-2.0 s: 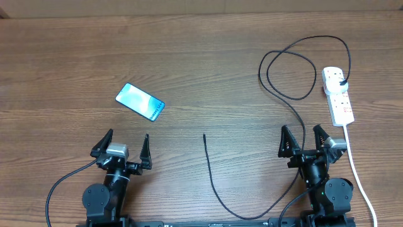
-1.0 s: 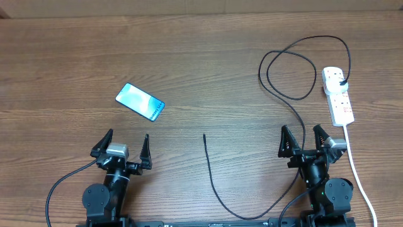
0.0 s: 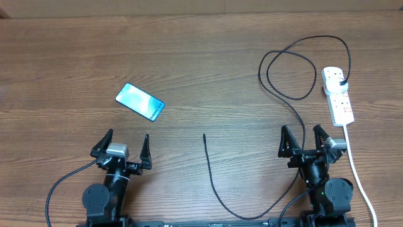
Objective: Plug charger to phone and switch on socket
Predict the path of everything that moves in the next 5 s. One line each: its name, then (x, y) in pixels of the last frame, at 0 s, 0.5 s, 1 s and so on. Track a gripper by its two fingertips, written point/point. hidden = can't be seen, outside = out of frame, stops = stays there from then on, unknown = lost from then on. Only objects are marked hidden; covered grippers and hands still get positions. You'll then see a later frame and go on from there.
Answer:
robot's left gripper: (113, 131)/(147, 135) (113, 131)/(147, 135) (113, 131)/(147, 135) (115, 131)/(148, 135) (114, 130)/(148, 135) (114, 129)/(147, 134) (113, 112)/(146, 116) (114, 100)/(146, 102) (115, 101)/(147, 102) (110, 96)/(140, 87) (115, 104)/(140, 86)

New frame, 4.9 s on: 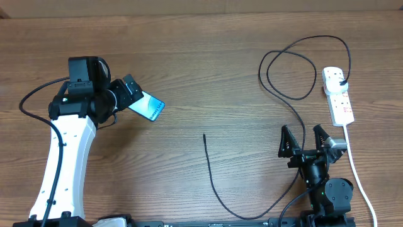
robot's left gripper: (114, 106)/(139, 89) (114, 109)/(136, 84) (129, 105)/(150, 81) (130, 110)/(150, 87) (130, 108)/(148, 86) (132, 115)/(148, 92) (131, 113)/(146, 90) (132, 116)/(147, 94) stops

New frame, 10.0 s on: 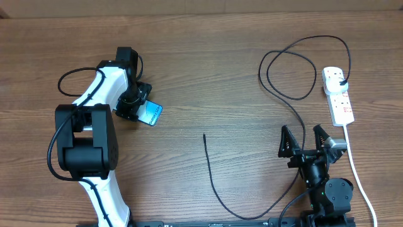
blue-screen smartphone: (138, 107) (138, 107) (138, 107) (138, 107) (138, 106) (141, 101) (151, 94) (168, 91) (180, 89) (185, 88) (185, 88)
robot's left gripper: (135, 119)/(145, 99) (136, 118)/(144, 100) (136, 118)/(144, 100) (136, 118)/(144, 100) (136, 118)/(144, 100) (133, 108)/(141, 88) (151, 104)/(158, 83) (171, 102)/(176, 79) (182, 99)/(186, 74) stops

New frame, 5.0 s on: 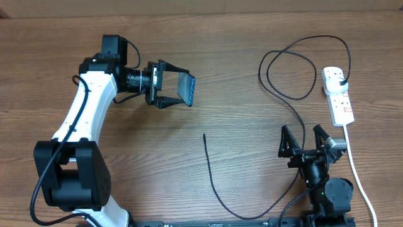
blue-screen smartphone: (185, 88) (185, 88) (185, 88) (186, 88) (181, 91) (166, 98) (167, 104) stops
robot's left gripper: (185, 98)/(188, 72) (185, 98)/(188, 72) (185, 98)/(188, 72) (185, 97)/(188, 72) (182, 99)/(186, 75) (164, 107)/(172, 86) (160, 113)/(173, 94) stops
robot's right gripper: (286, 127)/(315, 127) (286, 127)/(315, 127) (286, 127)/(315, 127) (286, 127)/(315, 127) (286, 127)/(315, 127) (286, 127)/(315, 127) (286, 127)/(315, 127) (292, 126)/(322, 128) (301, 109)/(337, 113) (259, 78)/(284, 81) (241, 77)/(255, 93)

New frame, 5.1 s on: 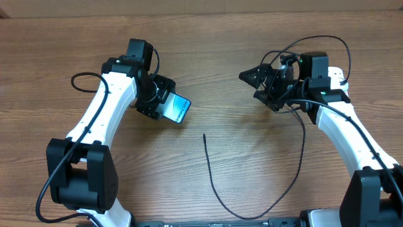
blue-screen smartphone: (168, 105) (173, 105) (181, 105) (188, 105) (195, 105) (200, 108) (203, 108) (205, 108) (205, 108) (211, 109) (225, 100)
robot's left gripper: (163, 114)/(172, 94) (170, 115)/(177, 93) (180, 117)/(187, 96) (189, 115)/(195, 93) (196, 116)/(202, 94) (202, 118)/(208, 96) (203, 119)/(211, 97) (205, 118)/(212, 96) (205, 118)/(212, 96) (197, 118)/(207, 87) (186, 108)/(197, 78)
robot's right gripper: (241, 77)/(254, 93) (216, 90)/(232, 103) (202, 100)/(221, 109) (197, 103)/(217, 112) (196, 107)/(215, 113) (202, 107)/(212, 110) (208, 109)/(211, 110) (210, 109)/(210, 109) (210, 109)/(210, 109) (213, 109)/(213, 109) (229, 99)/(229, 99)

